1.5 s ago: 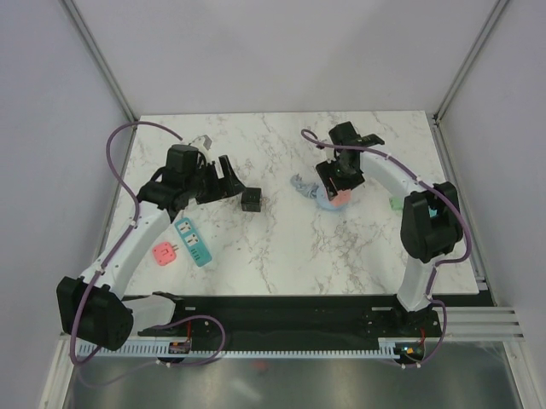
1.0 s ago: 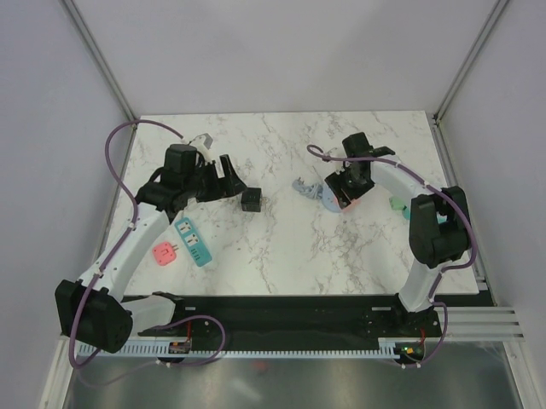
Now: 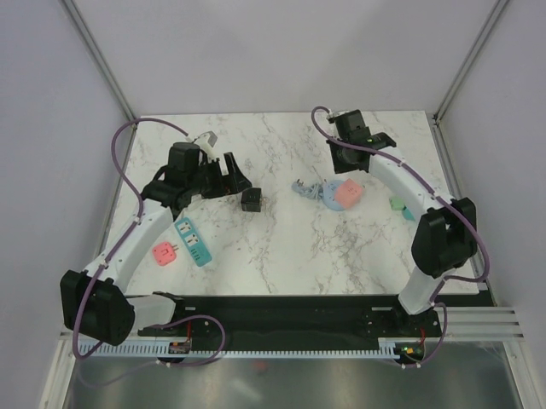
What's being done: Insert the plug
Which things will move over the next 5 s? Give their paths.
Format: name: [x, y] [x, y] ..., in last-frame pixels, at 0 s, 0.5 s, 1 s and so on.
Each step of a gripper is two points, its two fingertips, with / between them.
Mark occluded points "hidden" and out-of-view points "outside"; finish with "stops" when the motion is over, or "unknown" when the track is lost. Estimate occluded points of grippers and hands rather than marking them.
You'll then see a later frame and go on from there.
pink cube adapter: [348, 193] [348, 194] [348, 195] [353, 186] stops
flat pink plug: [165, 253] [165, 253] [165, 253] [165, 253] [165, 253] [165, 253] [165, 253] [165, 253] [165, 253] [161, 252] [153, 211]
robot's left gripper: [228, 188]/[250, 184] [225, 188]/[248, 184] [225, 187]/[247, 184] [224, 187]/[246, 184] [224, 189]/[245, 186] [209, 190]/[233, 181] [148, 238]/[159, 216] [163, 261]/[169, 237] [164, 268]/[164, 245] [161, 264]/[160, 244] [144, 216]/[155, 195]
robot's right gripper: [336, 169]/[340, 168] [324, 194]/[325, 194] [343, 207]/[345, 206] [364, 198]/[365, 198] [368, 197]/[378, 196] [335, 192]/[364, 194] [329, 188]/[357, 191] [326, 188]/[353, 189] [324, 189]/[351, 190] [324, 189]/[350, 190] [322, 181]/[347, 181]

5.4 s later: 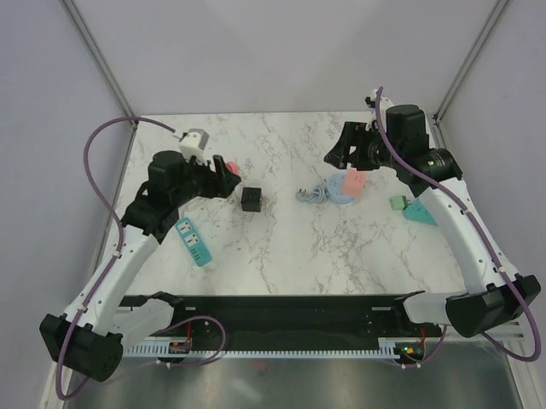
flat pink plug: [230, 170] [275, 218] [280, 227] [281, 227] [305, 203] [326, 181] [336, 175] [337, 180] stops
robot's left gripper: [219, 174]/[239, 177] [270, 213]/[282, 234] [274, 218]/[284, 240] [273, 221]/[284, 243] [264, 207]/[283, 234] [247, 198]/[273, 207] [238, 202]/[265, 210] [237, 202]/[264, 210] stops
robot's right gripper: [325, 158]/[346, 158] [295, 194]/[307, 193] [275, 224]/[287, 221] [284, 229]/[284, 228] [305, 205]/[305, 205] [330, 168]/[330, 168] [336, 171]/[337, 171] [342, 176]/[343, 176] stops

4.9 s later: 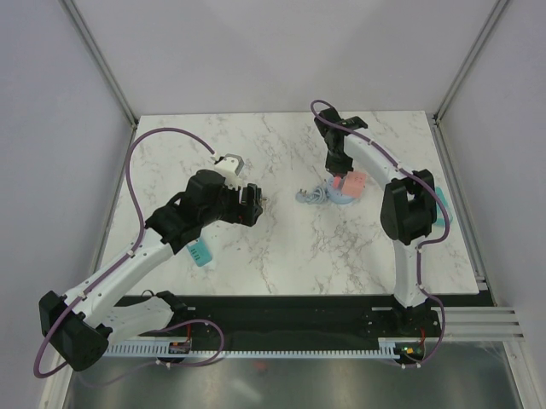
small green plug: hidden hidden hidden hidden hidden hidden [398, 203] [398, 203] [397, 199] [395, 189] [365, 194]
robot's left gripper: [234, 201]/[261, 209] [232, 200]/[260, 208] [230, 199]/[258, 206] [228, 199]/[257, 206] [225, 197]/[254, 203] [225, 194]/[254, 197] [234, 199]/[262, 202] [243, 205]/[268, 212] [247, 203]/[271, 212] [261, 205]/[278, 216] [257, 184]/[274, 203]
robot's right gripper: [341, 176]/[341, 176] [341, 178]/[342, 178] [341, 180]/[341, 180] [340, 181]/[340, 181] [325, 173]/[344, 175] [341, 175]/[362, 180] [404, 193]/[423, 207] [394, 194]/[414, 203] [387, 199]/[405, 202] [388, 189]/[403, 193] [367, 175]/[380, 181]

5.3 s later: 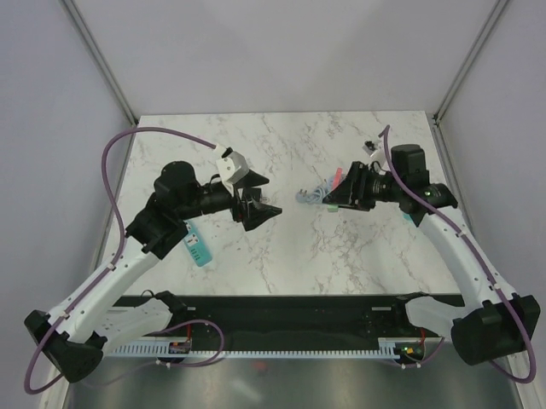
small green plug: [333, 205] [307, 204] [294, 211] [293, 209] [290, 207] [288, 213] [288, 217] [324, 211] [388, 199] [423, 174] [432, 178]
robot's left gripper: [269, 180]/[282, 208] [291, 189]/[297, 223] [302, 197]/[303, 235] [302, 200]/[303, 219] [297, 197]/[300, 215] [295, 203]/[298, 219] [290, 211]/[293, 225] [288, 200]/[296, 227] [273, 190]/[291, 216] [261, 210]/[279, 233] [257, 209]/[278, 232]
robot's right gripper: [325, 200]/[334, 203] [301, 204]/[304, 206] [291, 209]/[290, 212] [288, 209]/[288, 211] [286, 200]/[290, 202] [287, 203]/[293, 204] [283, 215]/[290, 215] [286, 215]/[291, 215] [383, 197]/[390, 200] [422, 170]/[429, 173] [432, 176]/[439, 179]

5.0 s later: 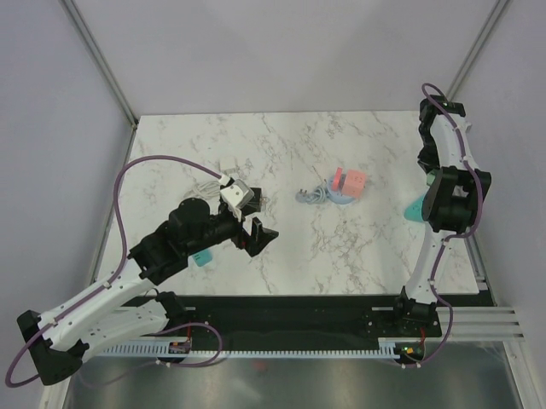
small green plug: [432, 178] [435, 184] [435, 186] [437, 187] [438, 187] [439, 189] stops
robot's right gripper: [432, 176]/[439, 179] [436, 185]/[442, 188] [435, 187]/[442, 190] [438, 187]/[444, 190] [438, 186]/[444, 190] [439, 187]/[445, 191] stops

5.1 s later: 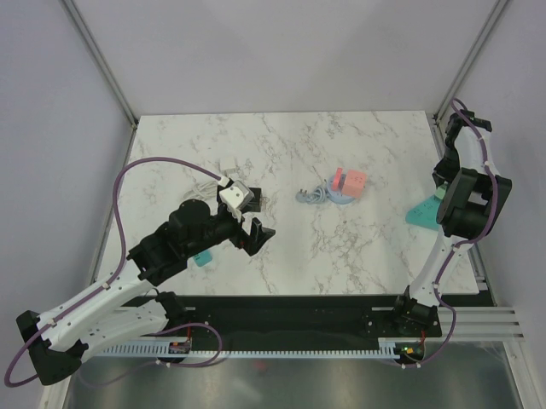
robot's left gripper: [252, 207]/[274, 230] [252, 207]/[274, 230] [252, 207]/[274, 230] [252, 207]/[274, 230] [252, 207]/[274, 230] [252, 207]/[274, 230] [252, 207]/[274, 230] [252, 207]/[274, 230] [248, 204]/[272, 225] [239, 195]/[267, 205] [227, 182]/[252, 182]
robot's right gripper: [442, 190]/[448, 194] [442, 192]/[448, 196] [443, 190]/[450, 194] [442, 193]/[449, 196] [443, 192]/[449, 196] [444, 192]/[450, 196] [444, 197]/[450, 201] [442, 199]/[449, 203] [442, 197]/[449, 201] [437, 179]/[463, 195] [354, 177]/[383, 185]

